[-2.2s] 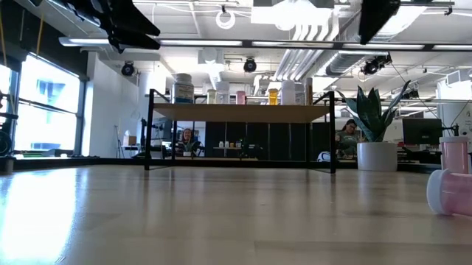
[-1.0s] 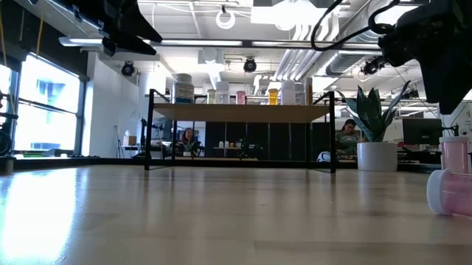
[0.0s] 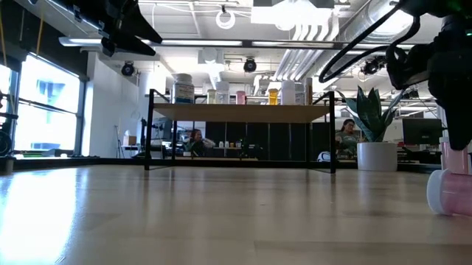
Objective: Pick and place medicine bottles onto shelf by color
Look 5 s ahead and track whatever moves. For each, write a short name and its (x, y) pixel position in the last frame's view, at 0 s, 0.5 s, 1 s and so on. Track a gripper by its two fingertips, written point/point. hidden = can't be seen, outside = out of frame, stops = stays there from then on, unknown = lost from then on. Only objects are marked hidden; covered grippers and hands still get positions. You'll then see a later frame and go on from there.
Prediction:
pink pill bottle: (454, 158) (454, 158) (419, 137) (384, 116) (328, 75) (298, 54) (289, 57) (295, 72) (298, 84) (299, 89) (301, 94)
robot's right gripper: (458, 150)/(460, 151) (456, 150)/(458, 151) (455, 150)/(457, 150) (409, 119)/(411, 123) (330, 65)/(334, 71) (294, 37)/(298, 42) (281, 48)/(285, 50) (297, 63)/(302, 65) (294, 83)/(299, 84) (295, 90)/(300, 91) (299, 90)/(304, 91)

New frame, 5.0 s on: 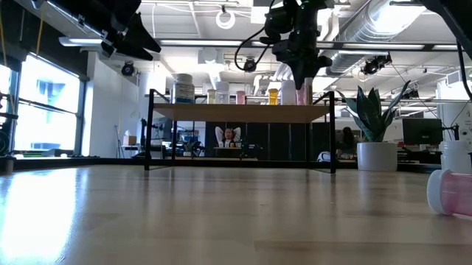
robot's right gripper: (299, 90)/(304, 91) (300, 93)/(305, 94) (299, 92)/(307, 94) (294, 78)/(303, 81) (285, 46)/(292, 51) (311, 41)/(319, 46) (378, 38)/(390, 48) outside outside outside outside

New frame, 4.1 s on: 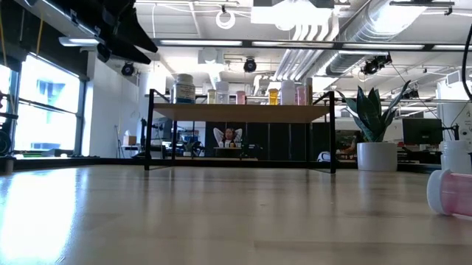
amber pill bottle: hidden hidden hidden hidden hidden hidden (269, 15) (237, 8) stops
robot's left gripper: (151, 62)/(157, 51) (151, 61)/(158, 50) (151, 61)/(158, 50) (152, 61)/(158, 49) (158, 65)/(161, 48) (187, 46)/(186, 22) (213, 23)/outside (222, 2)/outside (234, 26)/outside (241, 20)/outside (243, 22)/outside
robot's right gripper: outside outside outside outside outside (346, 17)/(354, 31) outside/(282, 12) outside/(249, 8) outside/(247, 11) outside/(250, 7) outside/(250, 7)

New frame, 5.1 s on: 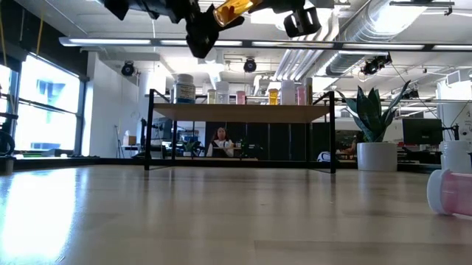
amber pill bottle: (235, 7) (234, 7) (232, 8) (231, 9) (233, 11) (241, 19) (238, 26) (231, 22) (229, 16) stops
robot's left gripper: (243, 20)/outside (242, 23)/outside (241, 19)/(237, 3) (240, 14)/(237, 1) (240, 15)/(237, 2) (251, 25)/(252, 18) (242, 32)/(246, 27) (233, 25)/(238, 21) (232, 19)/(236, 16) stops
robot's right gripper: outside/(250, 8) outside/(249, 6) outside/(246, 4) outside/(247, 4) outside/(244, 15) (239, 5)/(247, 24) outside/(247, 3) outside/(249, 3) outside/(237, 3) (227, 2)/(231, 16) (228, 3)/(231, 13)

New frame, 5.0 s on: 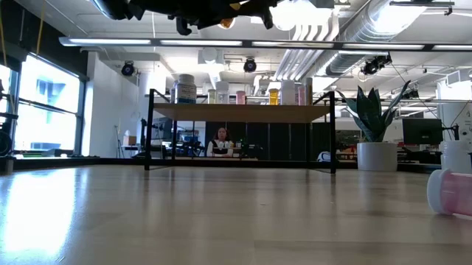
amber pill bottle: (229, 13) (234, 22) (239, 30) (244, 38) (244, 60) (245, 82) (246, 92) stops
robot's left gripper: (232, 17)/(237, 14) (232, 19)/(237, 16) (227, 31)/(237, 27) (213, 33)/(224, 29) (206, 31)/(214, 26) (205, 33)/(212, 27) (204, 35)/(211, 29) (204, 35)/(211, 29) (204, 35)/(211, 30) (202, 40)/(208, 36) (187, 42)/(191, 39)
robot's right gripper: (228, 3)/(231, 13) (229, 6)/(231, 14) (231, 11)/(233, 19) (240, 30)/(244, 35) (239, 62)/(244, 66) (238, 82)/(243, 85) (242, 90)/(247, 93) (242, 91)/(248, 93) (242, 87)/(250, 91) (244, 67)/(252, 73) (249, 49)/(258, 60)

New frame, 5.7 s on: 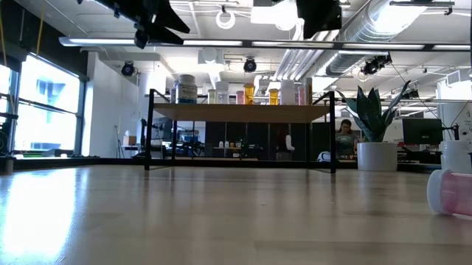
pink pill bottle: (466, 194) (466, 194) (466, 194) (466, 194) (466, 194) (465, 194) (459, 187) (321, 102) (122, 27) (95, 10) (87, 2)
robot's left gripper: (184, 42)/(189, 33) (179, 47)/(182, 34) (175, 43)/(177, 29) (168, 46)/(166, 31) (167, 45)/(166, 31) (166, 47)/(165, 33) (161, 49)/(158, 34) (149, 45)/(141, 23) (131, 25)/outside (111, 9)/outside (106, 11)/outside
robot's right gripper: (300, 21)/(307, 39) outside/(339, 16) outside outside outside outside outside (346, 107)/(353, 118) (126, 21)/(142, 42) outside/(100, 15) outside/(91, 0)

